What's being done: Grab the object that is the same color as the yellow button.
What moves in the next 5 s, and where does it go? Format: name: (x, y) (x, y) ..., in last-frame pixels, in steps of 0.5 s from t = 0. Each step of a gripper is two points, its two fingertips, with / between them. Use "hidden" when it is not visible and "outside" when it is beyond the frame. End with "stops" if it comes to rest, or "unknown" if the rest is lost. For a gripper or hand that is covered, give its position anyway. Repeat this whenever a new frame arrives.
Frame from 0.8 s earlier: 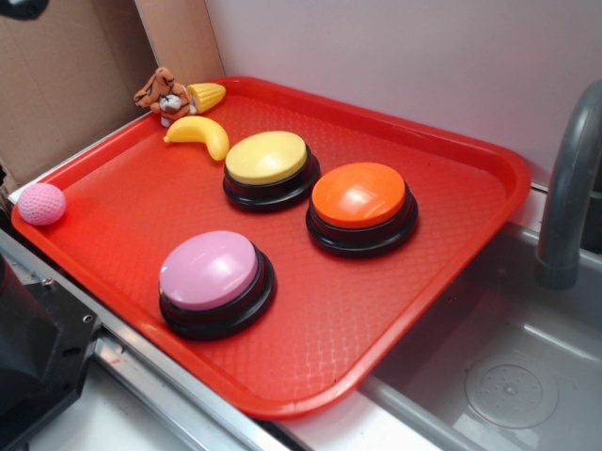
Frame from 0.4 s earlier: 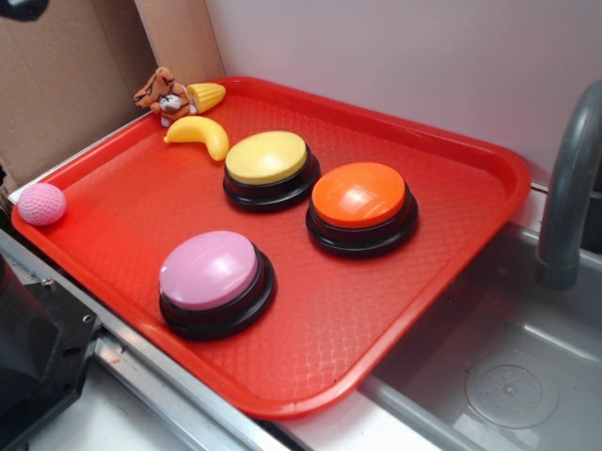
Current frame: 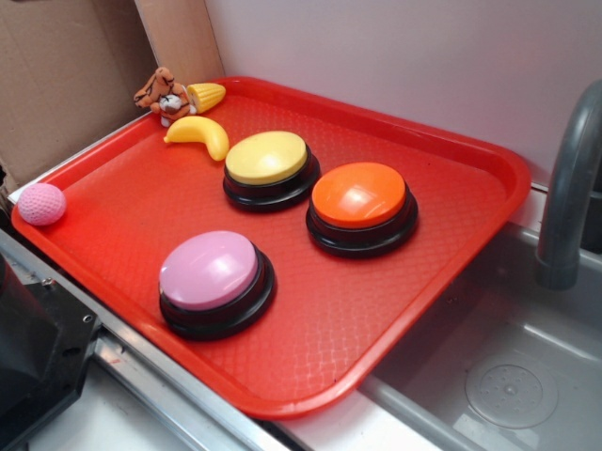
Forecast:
yellow toy banana: (200, 134) (200, 134) (200, 134) (200, 134) (200, 134) (200, 134) (199, 136) (192, 119) (180, 77) (149, 33) (123, 14)
robot's right gripper: outside outside (66, 16)/(137, 2) (108, 35)/(180, 17) (138, 79)/(203, 56) (158, 133)/(217, 114) (178, 154)/(233, 137) (187, 141)/(223, 131) (184, 84)/(219, 81) (174, 40)/(207, 39) (127, 28)/(157, 27)

